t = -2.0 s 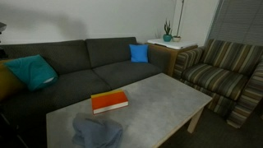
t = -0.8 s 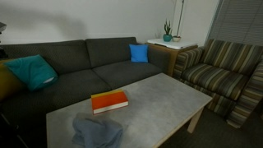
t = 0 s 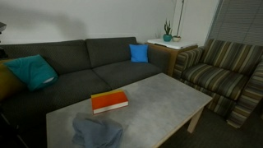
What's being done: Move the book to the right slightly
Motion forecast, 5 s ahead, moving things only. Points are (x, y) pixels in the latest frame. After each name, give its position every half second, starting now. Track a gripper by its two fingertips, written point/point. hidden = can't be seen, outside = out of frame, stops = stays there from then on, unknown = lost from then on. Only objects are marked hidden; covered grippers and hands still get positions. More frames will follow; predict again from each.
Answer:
gripper: outside outside outside outside outside outside (75, 16)/outside (81, 28)/(54, 10) (79, 29)/(53, 13) (85, 34)/(61, 21) (89, 40)/(68, 28)

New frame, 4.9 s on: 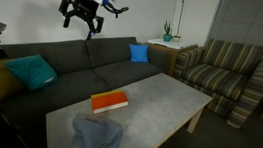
gripper: (89, 39)/(68, 28) (89, 40)/(68, 29) (93, 45)/(74, 37) (97, 54)/(82, 47) (98, 52)/(83, 46) (104, 54)/(89, 49) (109, 62)/(95, 58) (109, 62)/(96, 58) (106, 67)/(94, 63) (99, 76)/(87, 72) (102, 75)/(90, 72)

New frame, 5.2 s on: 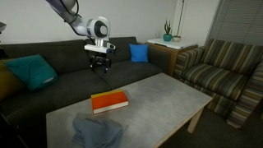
gripper: (105, 73)/(94, 71) (103, 81)/(92, 79) (104, 78)/(93, 77) (105, 80)/(94, 81) (103, 82)/(91, 82) (102, 83)/(90, 84) (100, 82)/(89, 81) (96, 89)/(84, 87) (94, 95)/(82, 93) (95, 92)/(83, 90) (97, 93)/(85, 92)

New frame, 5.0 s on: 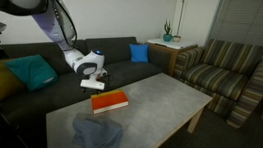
gripper: (97, 93)/(85, 92) (100, 87)/(88, 85) (97, 87)/(86, 84) (95, 90)/(84, 87) (92, 98)/(80, 93) (94, 101)/(83, 97) (97, 103)/(86, 100) (102, 97)/(91, 95) (105, 95)/(95, 92) (105, 92)/(95, 89) (99, 94)/(89, 90)

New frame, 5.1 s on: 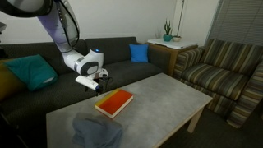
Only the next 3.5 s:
gripper: (97, 95)/(87, 91) (93, 105)/(84, 100) (97, 109)/(87, 103) (99, 111)/(89, 105) (98, 107)/(88, 103) (94, 96)/(83, 93) (94, 88)/(82, 87) (95, 85)/(82, 84)

